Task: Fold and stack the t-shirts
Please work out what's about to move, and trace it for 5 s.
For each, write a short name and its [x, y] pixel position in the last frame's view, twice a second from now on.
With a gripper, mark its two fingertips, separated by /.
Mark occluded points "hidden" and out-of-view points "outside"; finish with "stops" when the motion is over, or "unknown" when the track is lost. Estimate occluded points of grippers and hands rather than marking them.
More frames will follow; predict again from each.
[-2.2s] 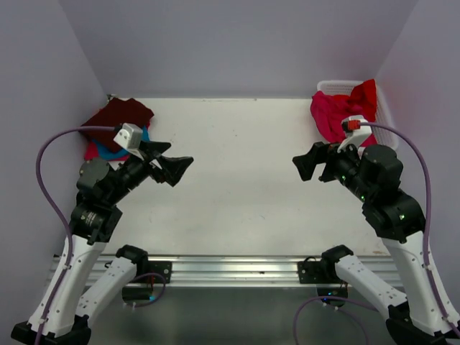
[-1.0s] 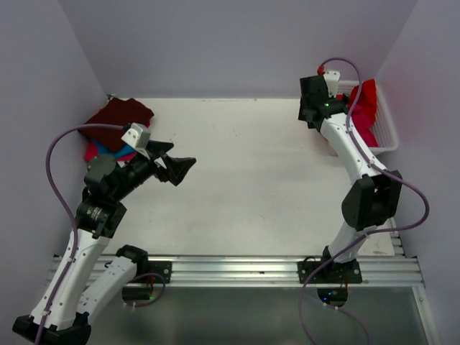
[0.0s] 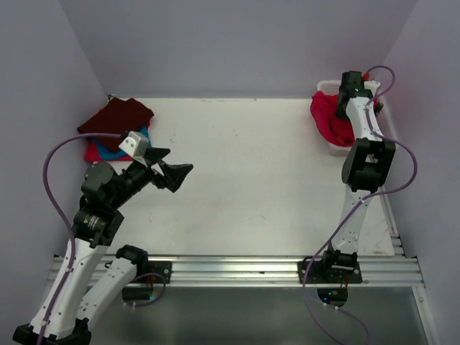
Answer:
crimson t-shirt: [339, 120] [337, 120] [335, 120] [334, 120] [333, 120] [329, 119] [331, 119] [331, 120] [331, 120] [332, 122] [334, 124]
robot's left gripper: [171, 150]/[192, 164] [169, 155]/[190, 168] [168, 155]/[189, 169] [167, 155]/[188, 170] [169, 157]/[190, 171] [168, 159]/[189, 173] [169, 161]/[190, 174] [170, 163]/[190, 176] stops
robot's right gripper: [347, 120]/[368, 129] [325, 112]/[344, 123] [326, 118]/[333, 124] [332, 126]/[332, 126] [325, 98]/[345, 109] [327, 116]/[346, 126] [342, 121]/[342, 121] [336, 108]/[351, 116] [329, 113]/[340, 119] [334, 121]/[334, 121] [347, 92]/[347, 92]

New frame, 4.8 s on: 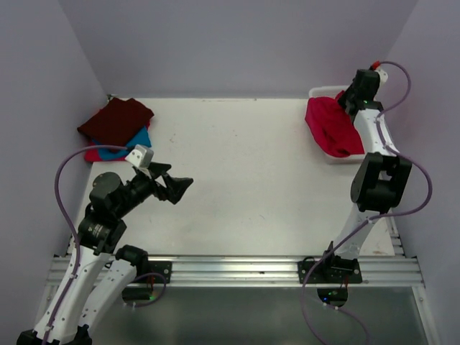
crimson t-shirt: [335, 126] [332, 119] [292, 120] [272, 136] [257, 154] [241, 173] [231, 182] [225, 187] stops
robot's left gripper: [172, 165]/[192, 178] [173, 166]/[193, 179] [170, 162]/[191, 175] [153, 145]/[177, 161] [149, 143]/[174, 160] [147, 144]/[172, 161] [148, 147]/[173, 162] [162, 158]/[184, 164] [167, 184]/[186, 178] [171, 194]/[187, 189] [182, 186]/[182, 186]
robot's right gripper: [344, 101]/[344, 101] [333, 88]/[333, 88] [285, 88]/[285, 88] [274, 104]/[274, 104] [280, 104]/[280, 104] [241, 106]/[241, 106] [192, 158]/[202, 145] [219, 131]/[239, 121] [245, 142]/[262, 137] [251, 152]/[263, 148] [260, 152]/[260, 152]

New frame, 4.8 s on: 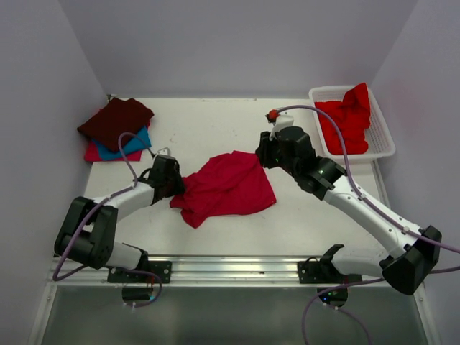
crimson t-shirt: [225, 187] [224, 185] [192, 162] [192, 160] [195, 164] [204, 179] [215, 201] [220, 217] [220, 217] [219, 215] [211, 180]
robot's left gripper: [177, 190]/[184, 187] [182, 174]/[182, 174] [172, 109]/[172, 109] [178, 100]/[178, 100] [182, 109]/[182, 109] [203, 149]/[203, 149] [227, 201]/[233, 208] [190, 180]/[214, 184] [177, 201]/[198, 198] [190, 203]/[190, 203] [205, 143]/[205, 143]
robot's right gripper: [257, 151]/[262, 149] [261, 153]/[261, 153] [259, 156]/[259, 156] [248, 158]/[256, 156] [242, 148]/[259, 146] [260, 136]/[277, 137] [283, 116]/[303, 121] [284, 120]/[305, 124] [292, 119]/[314, 124] [294, 125]/[310, 128] [277, 140]/[277, 140]

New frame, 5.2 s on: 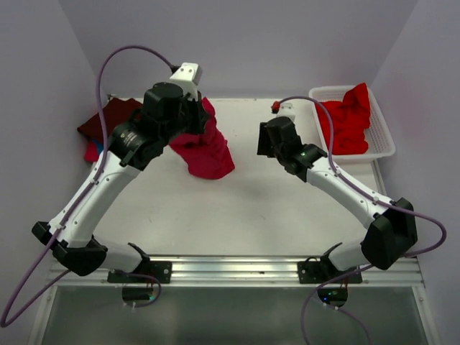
crimson t-shirt: [203, 144] [223, 167] [211, 164] [208, 166] [206, 171] [207, 177] stops
robot's left gripper: [208, 116]/[208, 116] [210, 116]/[210, 116] [202, 113]/[202, 113] [196, 112]/[196, 112] [191, 112]/[191, 112] [190, 111]/[190, 111] [192, 112]/[192, 112] [187, 118]/[187, 118] [183, 122]/[183, 122] stops
robot's right gripper: [261, 143]/[276, 143] [253, 142]/[274, 142] [245, 137]/[266, 137] [221, 151]/[227, 151] [225, 195]/[227, 195] [236, 235]/[239, 234] [247, 221]/[265, 216] [241, 199]/[255, 197] [247, 198]/[247, 198] [242, 191]/[249, 190] [238, 195]/[244, 194]

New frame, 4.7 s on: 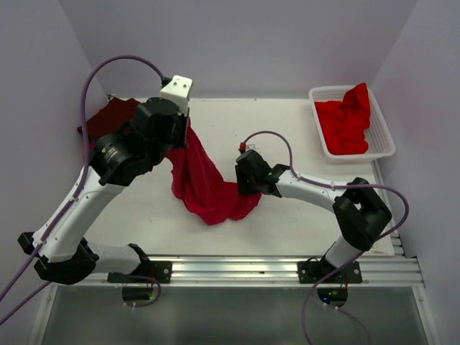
crimson t-shirt: [207, 180] [206, 180] [212, 177] [217, 167] [197, 170] [183, 178] [182, 175] [182, 175] [186, 175] [197, 173] [206, 180]
robot's left gripper: [184, 124]/[184, 124] [184, 125]/[184, 125] [184, 128]/[184, 128] [166, 126]/[166, 126] [137, 120]/[137, 120] [152, 118]/[152, 118] [158, 115]/[158, 115] [160, 116]/[160, 116] [160, 116]/[160, 116] [162, 124]/[162, 124] [164, 125]/[164, 125]
robot's right gripper: [240, 189]/[248, 188] [239, 194]/[239, 194] [248, 170]/[248, 170] [298, 147]/[298, 147] [295, 152]/[312, 154] [273, 165]/[289, 165] [234, 176]/[242, 176] [220, 178]/[227, 179] [221, 186]/[221, 186] [243, 147]/[243, 147] [246, 209]/[256, 205]

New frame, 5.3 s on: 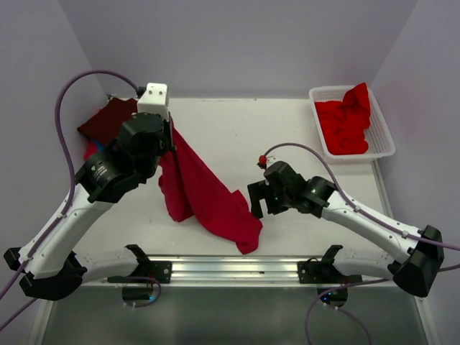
crimson t-shirt: [206, 194] [206, 193] [205, 192] [205, 192] [221, 188] [235, 189] [254, 196] [257, 202] stops
robot's left gripper: [166, 125]/[166, 125] [166, 126]/[166, 126] [163, 126]/[163, 126] [163, 127]/[163, 127] [167, 134]/[167, 134] [173, 149]/[173, 149] [192, 212]/[192, 212] [196, 223]/[219, 227] [198, 222]/[206, 222] [197, 233]/[205, 234] [200, 228]/[212, 228]
robot's right gripper: [253, 212]/[275, 204] [250, 195]/[259, 193] [236, 190]/[243, 189] [234, 191]/[234, 191] [269, 153]/[269, 153] [302, 146]/[302, 146] [316, 144]/[316, 144] stops

